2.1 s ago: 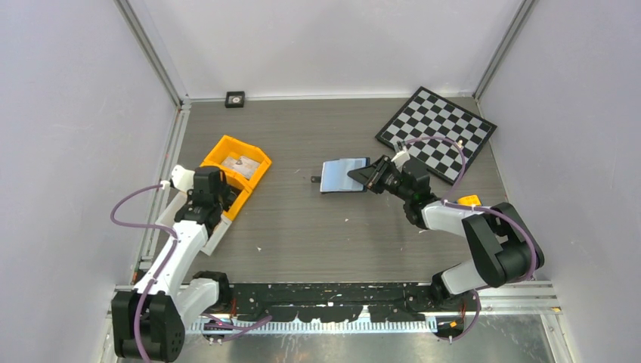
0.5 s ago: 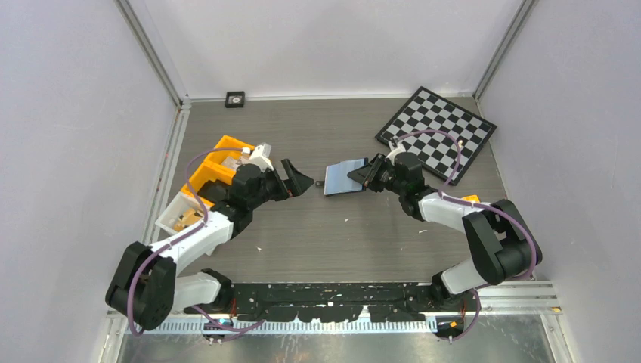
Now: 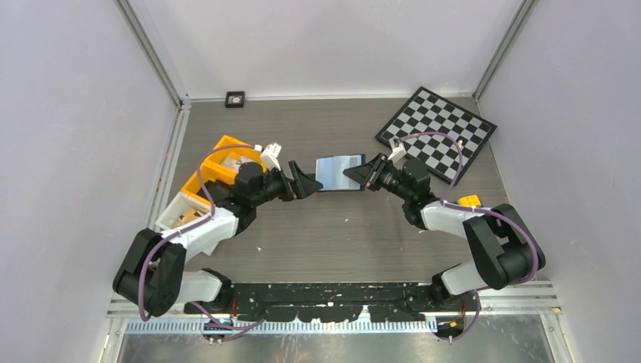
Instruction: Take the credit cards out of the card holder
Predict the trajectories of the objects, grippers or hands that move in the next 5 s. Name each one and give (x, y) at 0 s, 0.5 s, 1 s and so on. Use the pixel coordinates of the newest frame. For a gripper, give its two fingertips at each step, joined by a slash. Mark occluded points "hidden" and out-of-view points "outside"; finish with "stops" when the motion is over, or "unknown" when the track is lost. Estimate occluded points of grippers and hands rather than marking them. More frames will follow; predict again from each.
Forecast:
card holder with blue sleeves: (340, 172) (339, 170) (333, 171) (328, 171) (324, 172) (325, 182) (326, 193) (328, 198) (328, 196) (326, 193) (322, 191)
robot's left gripper: (305, 186)/(321, 184) (304, 184)/(319, 180) (320, 181)/(326, 179) (317, 177)/(317, 177) (316, 178)/(316, 177) (317, 184)/(318, 184) (320, 193)/(334, 190) (323, 196)/(331, 194) (323, 192)/(324, 192) (317, 192)/(318, 192) (311, 192)/(312, 191)
robot's right gripper: (345, 171)/(346, 172) (344, 170)/(345, 170) (341, 170)/(341, 170) (345, 169)/(346, 170) (344, 172)/(344, 172) (335, 177)/(335, 177) (340, 192)/(341, 192) (341, 195)/(342, 195) (348, 191)/(349, 191) (342, 186)/(343, 186) (322, 169)/(340, 168)

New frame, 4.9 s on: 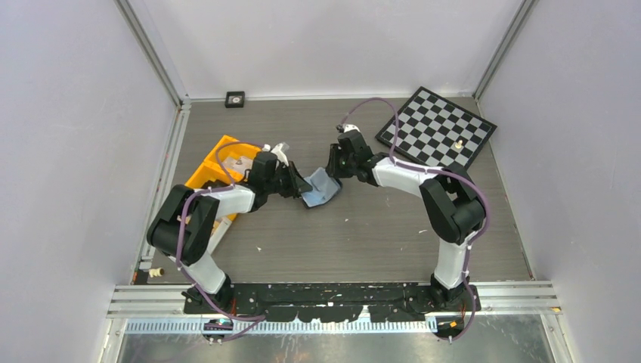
card holder with blue sleeves: (322, 189) (322, 197) (324, 199) (326, 199) (327, 199) (327, 199) (327, 198) (324, 200) stops
robot's right gripper: (328, 171)/(334, 171) (336, 183)/(357, 182) (325, 186)/(336, 187) (329, 183)/(341, 185) (328, 187)/(336, 189) (323, 183)/(326, 185) (325, 185)/(327, 187) (325, 185)/(327, 186) (319, 187)/(321, 189) stops

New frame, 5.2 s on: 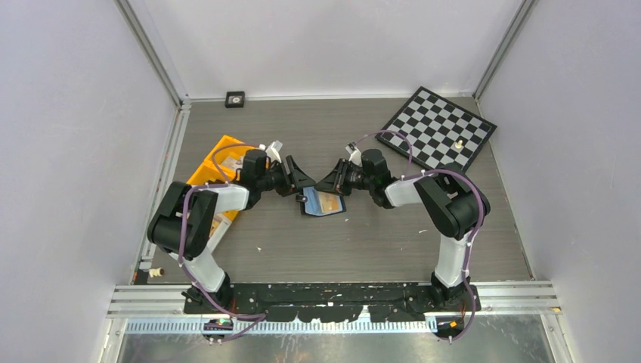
robot's right gripper: (315, 187)/(316, 188) (316, 191)/(320, 193) (320, 193)/(324, 195) (315, 189)/(321, 192) (319, 193)/(321, 195) (323, 196)/(325, 197) (323, 196)/(325, 197) (326, 194)/(328, 195) (322, 185)/(335, 191) (315, 197)/(329, 199) (322, 196)/(328, 197)

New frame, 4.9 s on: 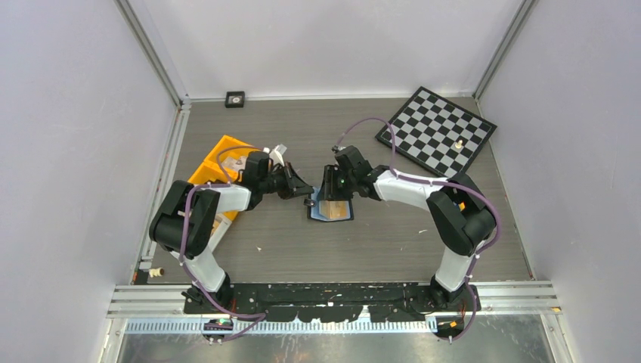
card holder with blue sleeves: (330, 206) (327, 202) (325, 202) (324, 201) (325, 196) (325, 187) (325, 179) (325, 172) (325, 172) (327, 177) (328, 179)
black credit card: hidden (330, 200) (329, 199) (328, 198) (331, 193) (334, 185) (334, 176) (334, 168) (334, 168) (335, 172) (336, 174)
robot's left gripper: (312, 190)/(313, 190) (308, 187)/(309, 187) (306, 187)/(308, 186) (304, 197)/(310, 192) (310, 193)/(311, 192) (312, 177)/(312, 176) (311, 168)/(311, 168) (310, 168)/(310, 167) (311, 170)/(311, 170) (301, 175)/(303, 170) (305, 180)/(309, 178)
robot's right gripper: (320, 197)/(329, 198) (332, 191)/(335, 192) (331, 193)/(333, 194) (331, 192)/(331, 192) (327, 187)/(340, 192) (334, 176)/(350, 184) (334, 169)/(343, 178) (340, 161)/(341, 164) (339, 168)/(340, 170) (341, 171)/(341, 171) (341, 176)/(341, 176)

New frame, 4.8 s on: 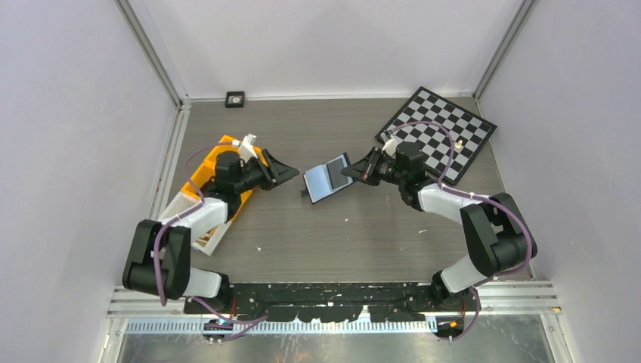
robot's left gripper: (292, 176)/(298, 172) (314, 185)/(318, 183) (320, 184)/(322, 181) (320, 184)/(322, 181) (313, 189)/(317, 186) (311, 180)/(314, 179) (317, 183)/(320, 181) (321, 183)/(323, 181) (321, 185)/(323, 182) (322, 183)/(324, 181) (319, 178)/(319, 177)
robot's right gripper: (343, 172)/(343, 172) (338, 173)/(338, 173) (333, 174)/(334, 174) (333, 174)/(334, 174) (337, 174)/(337, 174) (337, 174)/(337, 174) (333, 176)/(333, 176) (332, 178)/(332, 178) (333, 176)/(334, 176) (334, 174)/(334, 174) (332, 170)/(332, 170)

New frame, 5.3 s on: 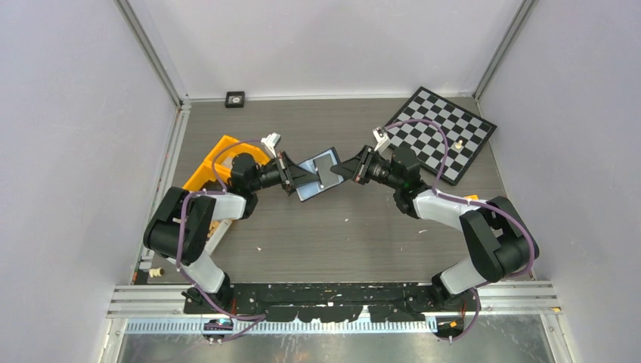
black credit card: (327, 170) (326, 175) (325, 176) (326, 178) (326, 179) (324, 181) (322, 182) (322, 179) (320, 175) (316, 174) (314, 174)

